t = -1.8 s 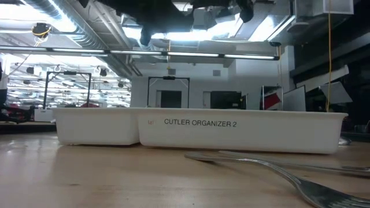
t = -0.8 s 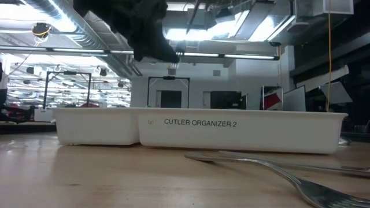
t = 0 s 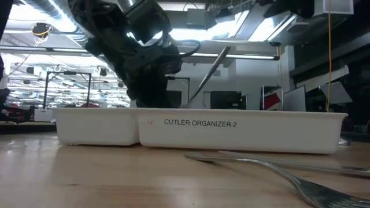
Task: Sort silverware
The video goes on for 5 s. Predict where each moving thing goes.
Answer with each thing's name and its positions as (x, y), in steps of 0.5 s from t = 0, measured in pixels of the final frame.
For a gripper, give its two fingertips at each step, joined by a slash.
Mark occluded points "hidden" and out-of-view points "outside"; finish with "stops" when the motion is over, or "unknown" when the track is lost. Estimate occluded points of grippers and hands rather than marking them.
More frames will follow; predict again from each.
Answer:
metal spoon: hidden hidden hidden hidden hidden hidden (180, 21) (200, 42) (217, 80) hidden hidden
robot's left gripper: (177, 126)/(177, 126) (180, 109)/(182, 104) (94, 69)/(98, 65) (98, 108)/(102, 107) (100, 124)/(104, 124) (96, 129)/(96, 129) (135, 64)/(135, 64) (184, 44)/(184, 44) (184, 108)/(184, 108) (184, 119)/(180, 119) (147, 62)/(149, 55)
robot's right gripper: (261, 3)/(264, 15) (262, 5)/(265, 16) (264, 8)/(267, 19) (268, 13)/(271, 23) stops

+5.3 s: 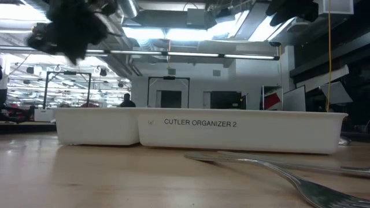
white cutlery organizer tray: (199, 129) (199, 129) (199, 129) (199, 129) (199, 129) (199, 129) (199, 129) (199, 129) (195, 129) (179, 129) (179, 129)
metal spoon: (335, 140) (335, 140) (335, 140) (335, 140) (335, 140) (339, 141) (341, 140) (327, 125) (311, 112) (292, 99) (267, 76)
robot's left gripper: (77, 66)/(83, 62) (49, 104)/(58, 103) (51, 105)/(59, 104) (55, 105)/(62, 103) (58, 105)/(65, 103) stops
robot's right gripper: (268, 13)/(271, 23) (291, 36)/(299, 43) (327, 81)/(340, 82) (331, 123)/(348, 123) (331, 134)/(338, 135) (340, 144)/(346, 145) (340, 143)/(342, 143) (325, 136)/(326, 137) (294, 117)/(295, 117) (293, 102)/(293, 102) (268, 56)/(268, 56)

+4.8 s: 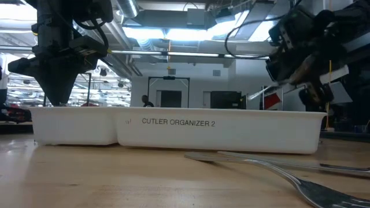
metal spoon: (279, 83) (250, 66) (236, 72) (226, 91) (224, 103) (224, 105) hidden hidden hidden hidden hidden
robot's left gripper: (59, 105)/(65, 103) (59, 105)/(65, 103) (60, 105)/(66, 103) (63, 105)/(69, 104) (64, 105)/(70, 104) (64, 105)/(70, 104) (95, 97)/(101, 93) (150, 51)/(152, 44) (166, 13)/(164, 4) outside (246, 92)/(234, 91)
robot's right gripper: (279, 79)/(279, 79) (245, 64)/(245, 64) (233, 71)/(233, 71) (233, 103)/(233, 103) (238, 114)/(238, 114) (238, 114)/(238, 114) (238, 110)/(233, 111) (222, 64)/(222, 69) (237, 33)/(239, 44) outside/(283, 12) outside

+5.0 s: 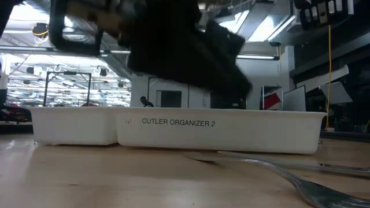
metal fork: (290, 178) (284, 179) (284, 179) (283, 179) (282, 180) (276, 177) (263, 175) (200, 41) (188, 33) (188, 56) (188, 79)
robot's left gripper: (246, 92)/(234, 91) (260, 152)/(251, 157) (276, 132)/(269, 134) (255, 149)/(243, 153) (254, 161)/(243, 167) (219, 202)/(212, 206) (210, 177)/(209, 178) (231, 21)/(231, 19) (220, 33)/(221, 32) (189, 85)/(189, 84) (194, 79)/(195, 79)
robot's right gripper: outside outside outside outside outside outside outside outside outside (264, 13)/(268, 23) (240, 18)/(247, 25)

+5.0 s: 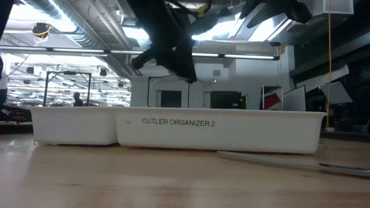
metal fork: (188, 79) (197, 60) (207, 42) (213, 32) (212, 35) (211, 35) (208, 34) (203, 34) (198, 34) (232, 65) (249, 72)
robot's left gripper: (194, 79)/(195, 79) (196, 41)/(196, 41) (204, 26)/(205, 25) (212, 33)/(212, 33) (211, 35)/(212, 34) (212, 33)/(213, 32) (215, 33)/(216, 32) (201, 30)/(202, 28) (204, 28)/(205, 27) (175, 43)/(180, 35) (152, 53)/(156, 46)
robot's right gripper: (240, 18)/(247, 25) outside/(276, 1) (258, 1)/(257, 12) (231, 12)/(232, 22) (219, 25)/(221, 34) (210, 26)/(212, 35) (208, 28)/(209, 29) (209, 25)/(209, 26) (208, 24)/(208, 24) (227, 53)/(227, 53) (245, 69)/(245, 69)

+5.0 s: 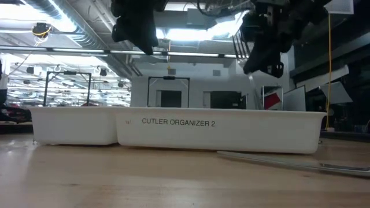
robot's left gripper: (152, 53)/(156, 46) (149, 54)/(153, 47) (149, 54)/(153, 47) (135, 60)/(139, 54) (124, 50)/(126, 43) (131, 46)/(133, 40) (138, 60)/(142, 57) (141, 63)/(145, 60) stops
robot's right gripper: (245, 69)/(245, 69) (239, 89)/(239, 89) (227, 108)/(228, 111) (255, 84)/(256, 89) (257, 77)/(257, 78) (256, 82)/(257, 82) (257, 114)/(257, 114) (260, 130)/(260, 130) (258, 132)/(258, 132) (265, 132)/(265, 132) (258, 131)/(257, 131)

